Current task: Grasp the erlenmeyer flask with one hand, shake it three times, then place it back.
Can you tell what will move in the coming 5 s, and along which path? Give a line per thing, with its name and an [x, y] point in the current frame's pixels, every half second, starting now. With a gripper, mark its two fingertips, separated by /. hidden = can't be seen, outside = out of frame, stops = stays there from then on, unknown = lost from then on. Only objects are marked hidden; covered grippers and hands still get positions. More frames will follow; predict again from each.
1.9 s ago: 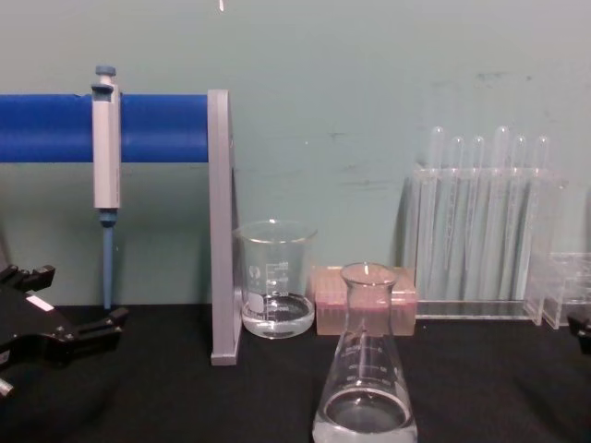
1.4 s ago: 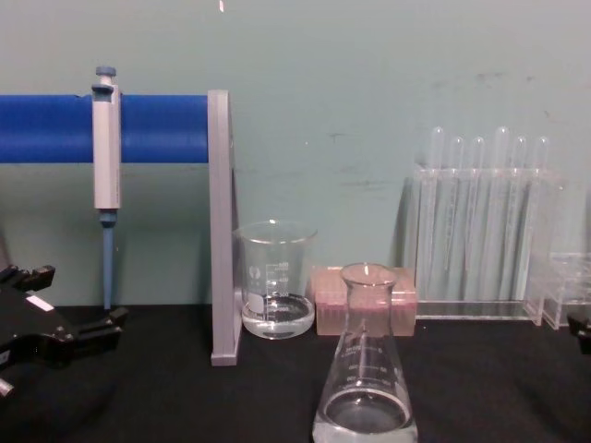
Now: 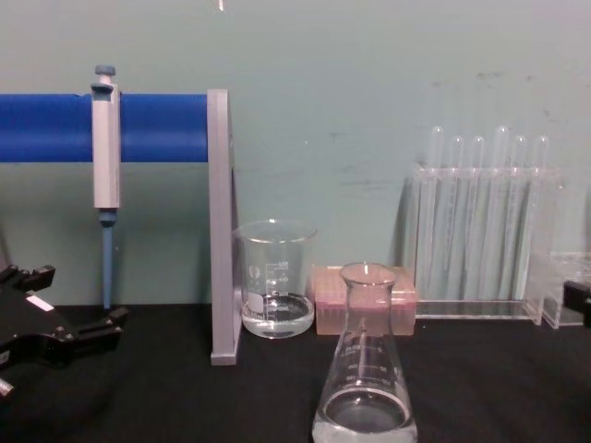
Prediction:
robot's right gripper: [570, 290]/outside [512, 298]/[566, 260] [464, 305]/[512, 265] [427, 316]/[472, 275] [401, 328]/[444, 286] [378, 331]/[420, 290] [358, 329]/[400, 288] [339, 323]/[381, 283] stops

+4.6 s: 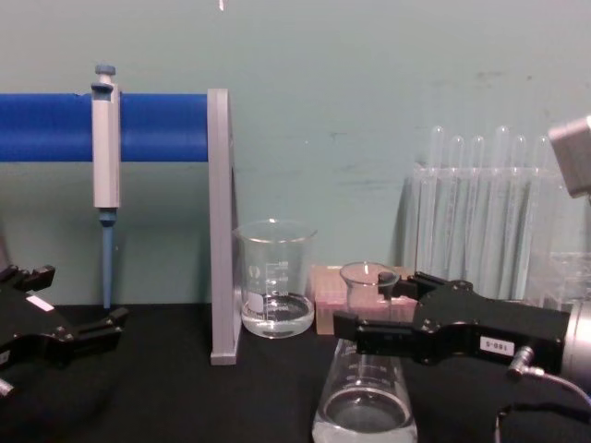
glass erlenmeyer flask: [366, 364] [366, 364] [366, 364] [367, 362] [373, 359] [378, 342] [380, 303] [384, 281] [371, 284] [325, 308] [292, 322]
robot's right gripper: [337, 318]/[381, 279] [337, 319]/[380, 280] [340, 314]/[375, 283] [348, 307]/[368, 289] [348, 307]/[368, 289] [363, 287]/[384, 270] [365, 236]/[386, 222] [378, 208]/[401, 196] [368, 212]/[391, 199] [309, 233]/[331, 215] [272, 246]/[293, 226]

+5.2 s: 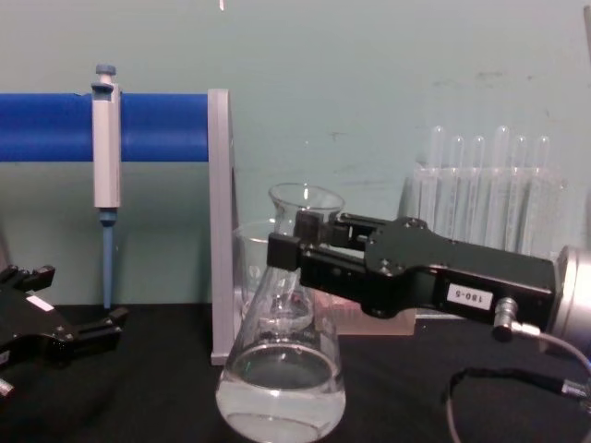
glass erlenmeyer flask: [286, 322] [330, 288] [439, 268] [527, 266] [494, 264] [407, 272] [328, 291] [296, 299] [293, 299] [350, 282] [424, 265]
robot's right gripper: [273, 241]/[295, 222] [320, 213]/[346, 198] [432, 199]/[461, 188] [520, 199]/[552, 190] [496, 196]/[527, 186] [393, 197]/[421, 185] [314, 215]/[342, 199] [281, 221]/[308, 204] [276, 222]/[303, 205] [317, 213]/[344, 198] [413, 197]/[440, 186]

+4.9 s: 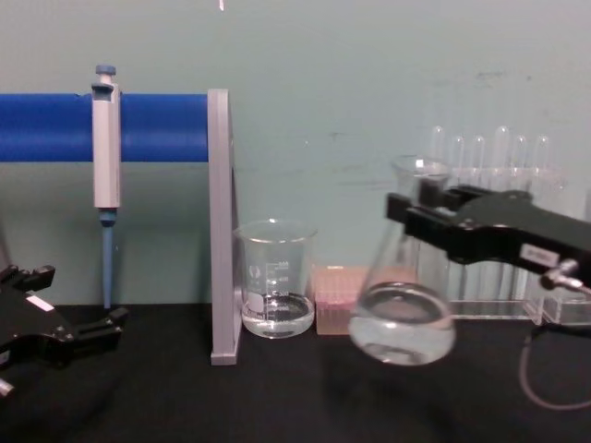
glass erlenmeyer flask: [405, 268] [501, 255] [522, 254] [479, 262] [397, 280] [369, 290] [367, 292] [367, 299] [370, 324] [372, 348] [369, 358]
robot's right gripper: [396, 199]/[423, 187] [492, 189]/[521, 179] [515, 188]/[545, 179] [472, 196]/[500, 186] [387, 208]/[414, 196] [359, 217]/[385, 203] [356, 218]/[382, 204] [355, 223]/[381, 210] [355, 253]/[380, 238] [353, 283]/[377, 267] [348, 298]/[372, 281]

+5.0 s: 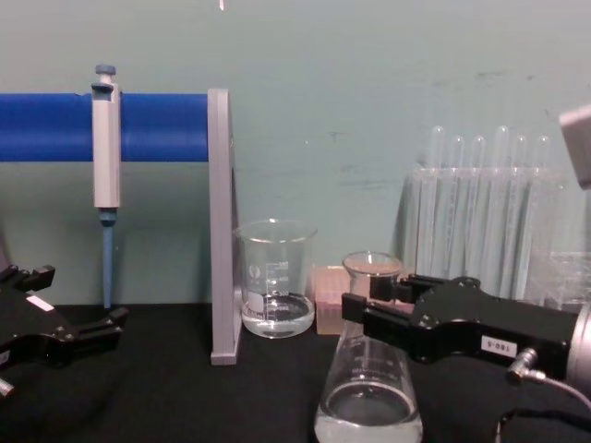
glass erlenmeyer flask: [369, 358] [369, 362] [370, 366] [370, 370] stops
robot's right gripper: [348, 298]/[372, 281] [348, 303]/[371, 286] [347, 312]/[370, 295] [346, 315]/[369, 298] [346, 317]/[368, 299] [346, 317]/[369, 299] [335, 327]/[379, 292] [333, 329]/[383, 290] [337, 331]/[386, 290] [385, 340]/[429, 295] [458, 307]/[508, 272]

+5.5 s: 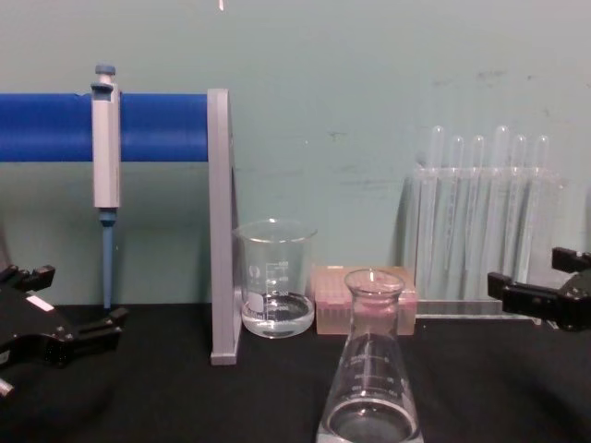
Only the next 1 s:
robot's right gripper: [494, 280]/[557, 254] [500, 293]/[569, 273] [499, 302]/[569, 284]

